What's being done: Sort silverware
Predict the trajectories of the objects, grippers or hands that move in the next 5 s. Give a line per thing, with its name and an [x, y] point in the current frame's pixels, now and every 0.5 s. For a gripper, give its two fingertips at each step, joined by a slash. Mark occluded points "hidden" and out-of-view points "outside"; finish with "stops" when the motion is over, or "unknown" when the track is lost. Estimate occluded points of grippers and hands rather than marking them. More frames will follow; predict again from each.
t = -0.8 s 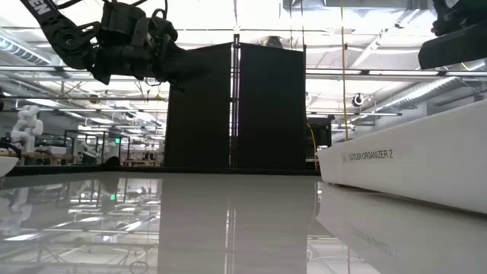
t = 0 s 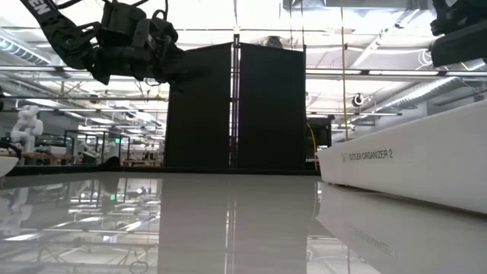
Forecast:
robot's left gripper: [211, 70]/[208, 63] [213, 66]/[211, 55] [186, 30]/[179, 16] [163, 57]/[159, 48] [158, 77]/[155, 69] [152, 77]/[153, 70] [141, 67]/[142, 59] [140, 65]/[140, 56] [139, 64]/[140, 56] [139, 74]/[141, 69] [139, 75]/[141, 70]
robot's right gripper: outside [404, 30]/[411, 35] outside [326, 18]/[326, 18] [294, 53]/[294, 53] [328, 73]/[328, 73] [336, 71]/[336, 71] [359, 67]/[359, 67] [371, 75]/[371, 75] [368, 93]/[368, 93] [368, 93]/[368, 93]

